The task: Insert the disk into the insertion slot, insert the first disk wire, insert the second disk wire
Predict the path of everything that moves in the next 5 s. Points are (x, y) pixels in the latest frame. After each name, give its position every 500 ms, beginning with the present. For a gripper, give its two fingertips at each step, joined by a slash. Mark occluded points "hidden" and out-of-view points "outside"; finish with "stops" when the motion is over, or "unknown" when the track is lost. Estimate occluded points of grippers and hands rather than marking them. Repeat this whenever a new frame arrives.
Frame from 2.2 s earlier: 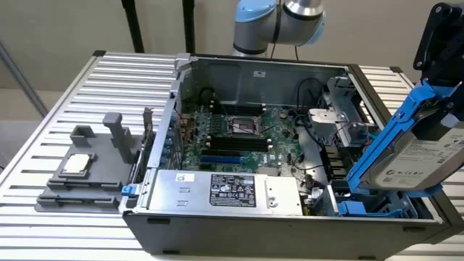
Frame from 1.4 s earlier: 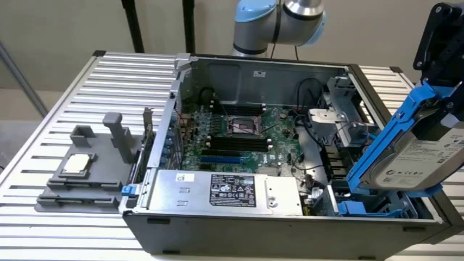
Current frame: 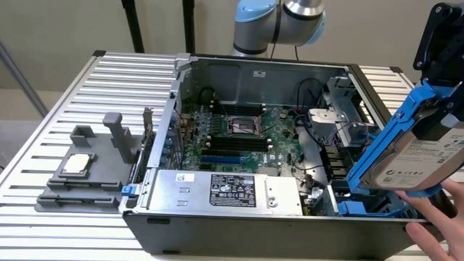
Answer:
hard disk in blue caddy: (418, 144) (418, 143) (417, 143) (416, 143) (416, 143) (413, 145) (409, 147) (407, 149) (405, 152) (403, 156) (401, 158)
gripper: (412, 118)/(425, 134) (412, 118)/(425, 134) (412, 119)/(425, 135) (412, 119)/(425, 135) (411, 119)/(423, 134) (406, 118)/(416, 134) (401, 123)/(411, 139) (400, 125)/(409, 141) (398, 129)/(408, 145) (396, 134)/(406, 150) (394, 138)/(404, 154)

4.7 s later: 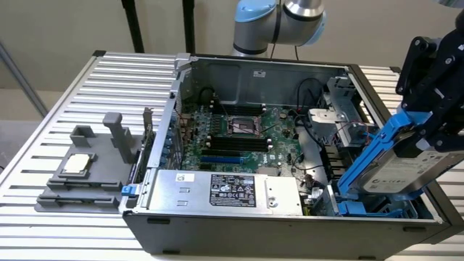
hard disk in blue caddy: (402, 157) (400, 159) (399, 160) (398, 161) (397, 163) (396, 164) (395, 164) (394, 165) (393, 166) (391, 168) (388, 169)
gripper: (395, 136)/(405, 152) (394, 139)/(403, 155) (392, 141)/(401, 157) (391, 142)/(400, 158) (390, 142)/(400, 158) (390, 143)/(399, 159) (389, 144)/(398, 160) (388, 144)/(397, 160) (386, 145)/(395, 161) (384, 147)/(393, 162) (381, 149)/(390, 164)

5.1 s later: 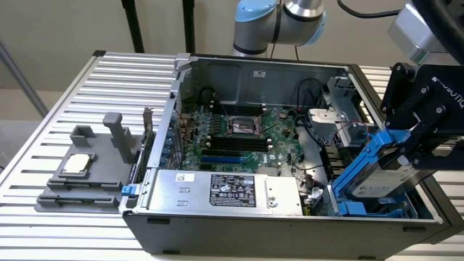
hard disk in blue caddy: (388, 170) (386, 171) (384, 173) (383, 175) (381, 177) (380, 179) (378, 181) (375, 185) (369, 192) (363, 198) (363, 198)
gripper: (381, 149)/(389, 165) (378, 151)/(386, 166) (376, 153)/(383, 168) (373, 155)/(380, 170) (372, 157)/(379, 172) (371, 159)/(378, 174) (370, 159)/(378, 177) (369, 160)/(377, 178) (368, 158)/(378, 181) (373, 156)/(386, 183) (379, 157)/(391, 183)

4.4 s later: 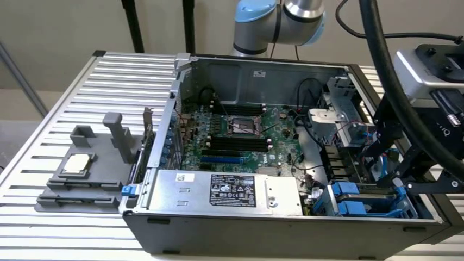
gripper: (370, 156)/(383, 183) (379, 156)/(392, 184) (380, 161)/(388, 179) (384, 169)/(384, 171) (384, 170)/(384, 170) (384, 170)/(384, 170) (385, 170)/(385, 170) (391, 168)/(391, 168) (401, 164)/(401, 164) (413, 162)/(413, 163) (409, 161)/(409, 162)

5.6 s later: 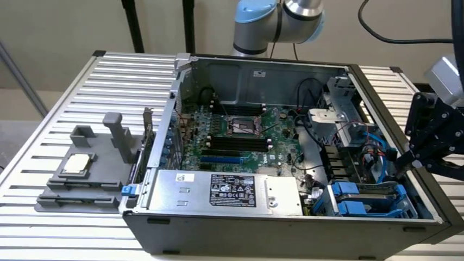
gripper: (404, 166)/(404, 166) (391, 168)/(391, 169) (384, 166)/(384, 166) (378, 163)/(380, 167) (371, 157)/(378, 173) (370, 162)/(378, 178) (376, 173)/(385, 190) (384, 176)/(392, 194) (390, 174)/(398, 191) stops

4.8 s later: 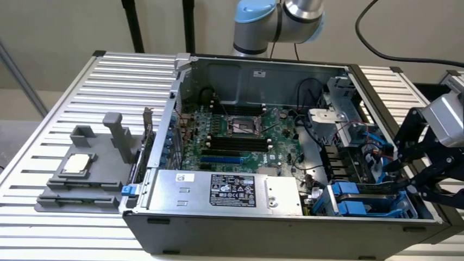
gripper: (390, 171)/(399, 188) (389, 170)/(398, 188) (390, 170)/(399, 187) (392, 171)/(402, 188) (394, 173)/(404, 190) (393, 173)/(404, 191) (393, 174)/(403, 190) (394, 178)/(400, 187) (395, 180)/(398, 185) (389, 180)/(392, 184) (379, 179)/(382, 183)

